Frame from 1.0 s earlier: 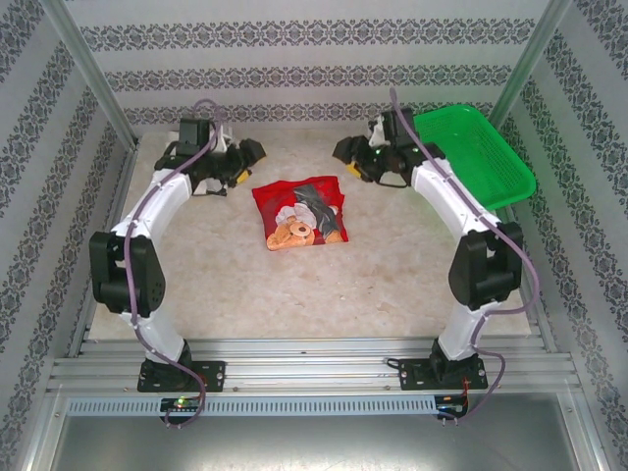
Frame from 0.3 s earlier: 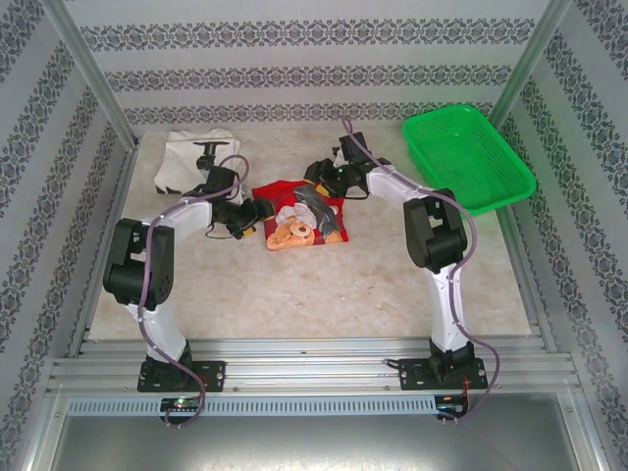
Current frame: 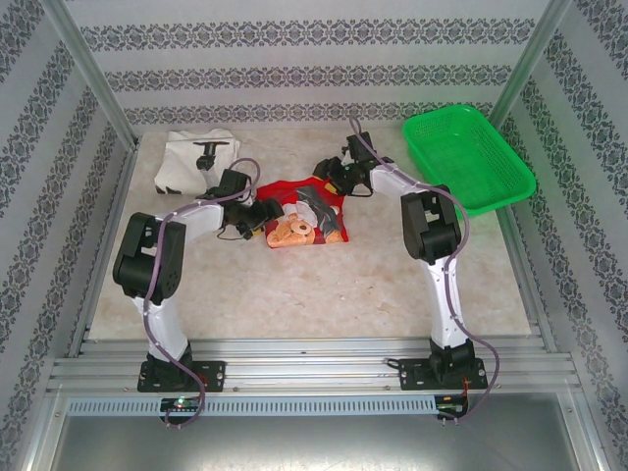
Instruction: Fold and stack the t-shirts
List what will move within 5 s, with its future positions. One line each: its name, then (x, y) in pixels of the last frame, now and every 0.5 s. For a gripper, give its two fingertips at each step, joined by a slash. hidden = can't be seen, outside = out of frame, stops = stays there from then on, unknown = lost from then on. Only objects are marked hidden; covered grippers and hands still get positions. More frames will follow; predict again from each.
red t-shirt with teddy bear print: (303, 213) (304, 212) (313, 194) (268, 164) (252, 159) (222, 153) (213, 157) (200, 162) stops
robot's left gripper: (263, 229)/(281, 216) (273, 224)/(284, 217) (290, 181)/(291, 181) (260, 142)/(261, 142) (242, 140)/(244, 140) (209, 134)/(211, 134) (191, 143)/(192, 143) (152, 156)/(174, 149) (115, 128)/(144, 112) (170, 255)/(202, 247) (183, 232)/(215, 230)
robot's right gripper: (316, 175)/(326, 186) (319, 170)/(330, 181) (349, 184)/(363, 197) (359, 206)/(378, 221) (366, 227)/(386, 239) (365, 232)/(386, 245) (364, 233)/(385, 248) (367, 236)/(389, 252) (394, 229)/(424, 241) (424, 254)/(459, 263) (413, 225)/(447, 229)

